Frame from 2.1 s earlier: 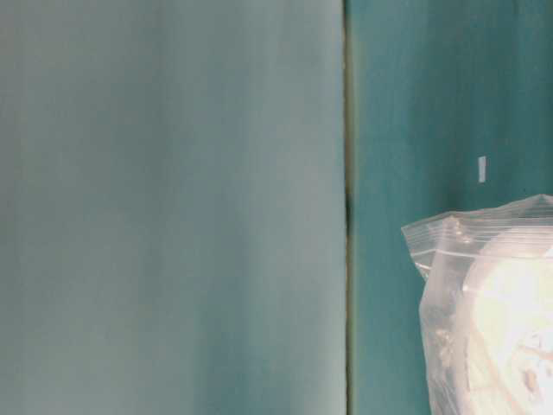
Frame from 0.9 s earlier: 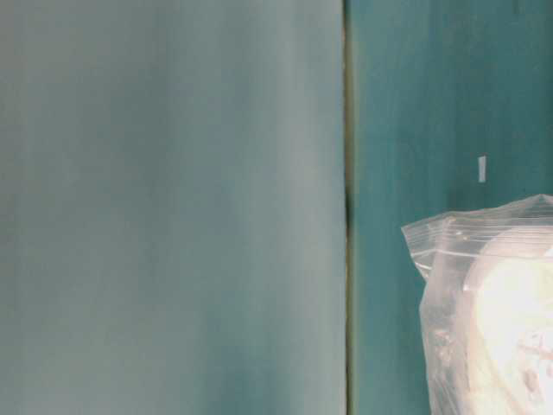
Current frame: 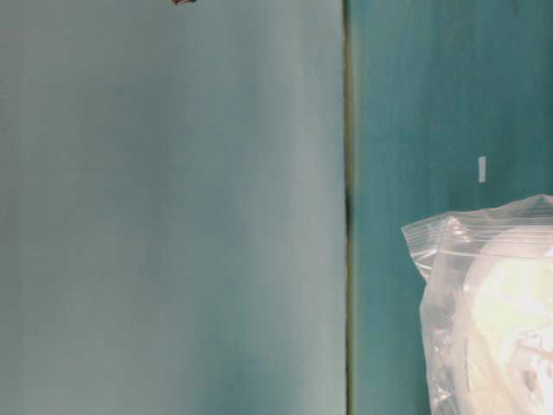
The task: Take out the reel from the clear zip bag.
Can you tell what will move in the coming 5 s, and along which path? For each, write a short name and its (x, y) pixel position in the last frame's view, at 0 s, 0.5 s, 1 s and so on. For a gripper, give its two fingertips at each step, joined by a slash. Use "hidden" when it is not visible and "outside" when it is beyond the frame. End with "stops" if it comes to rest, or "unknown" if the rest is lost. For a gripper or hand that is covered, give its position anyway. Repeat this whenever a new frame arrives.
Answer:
black gripper: outside outside outside outside outside (389, 95)/(410, 67) (479, 172)/(493, 129) (504, 233)/(516, 185) (502, 264)/(515, 215) (508, 271)/(520, 223) (515, 276)/(524, 233)

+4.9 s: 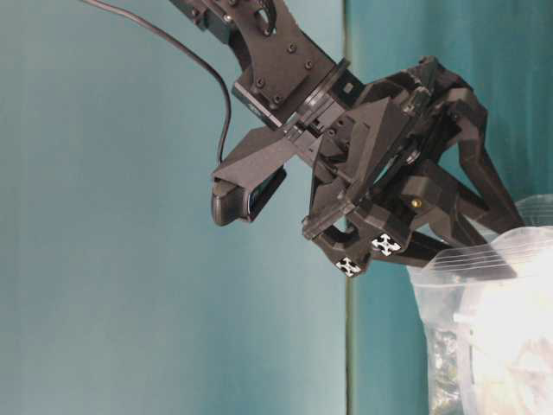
white component reel: (536, 373) (537, 375) (540, 379) (539, 370) (537, 326) (535, 272) (531, 200) (524, 103) (518, 27) (515, 6) (516, 10)
clear zip bag: (518, 360) (518, 361) (518, 357) (518, 356) (516, 353) (519, 354) (519, 353) (518, 348) (517, 343) stops
black gripper: (514, 276)/(524, 232) (517, 279)/(524, 238) (529, 264)/(533, 245) (527, 253)/(531, 234) (517, 205)/(520, 190) (514, 153)/(516, 138) (503, 86)/(505, 71) outside outside outside outside

